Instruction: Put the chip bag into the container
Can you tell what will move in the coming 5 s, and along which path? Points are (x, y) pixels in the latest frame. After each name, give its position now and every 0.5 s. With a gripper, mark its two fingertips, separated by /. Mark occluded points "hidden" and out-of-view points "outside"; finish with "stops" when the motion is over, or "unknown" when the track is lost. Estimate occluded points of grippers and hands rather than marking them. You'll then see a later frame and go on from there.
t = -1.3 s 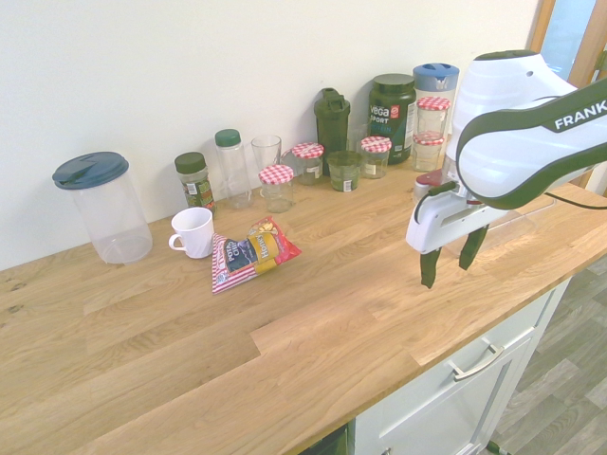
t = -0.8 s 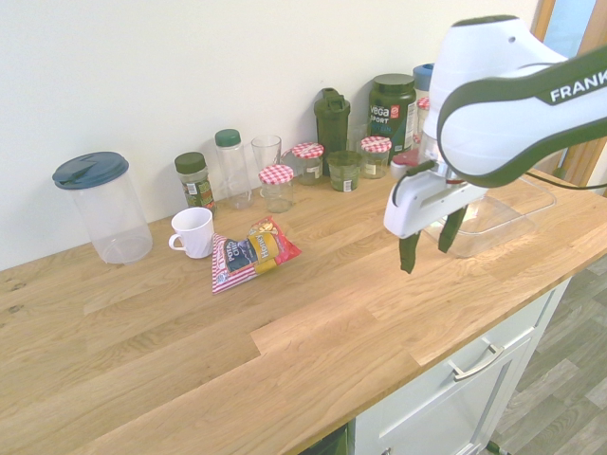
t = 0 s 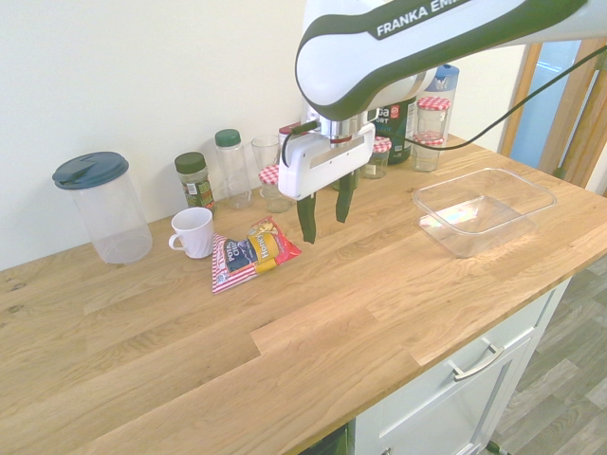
colorful potato chip bag: (251, 254) (251, 254) (251, 254) (251, 254) (249, 255) (249, 255) (257, 238) (291, 178) (405, 139) (450, 147) (465, 170)
robot gripper: (310, 242)/(341, 222) (295, 248)/(325, 233) (281, 254)/(309, 244) (275, 259)/(299, 248) (273, 264)/(292, 252) (278, 266)/(289, 256) (280, 250)/(287, 242) (310, 185)/(318, 179) (423, 147)/(429, 143) (469, 156)/(473, 152) (484, 179)/(488, 174)

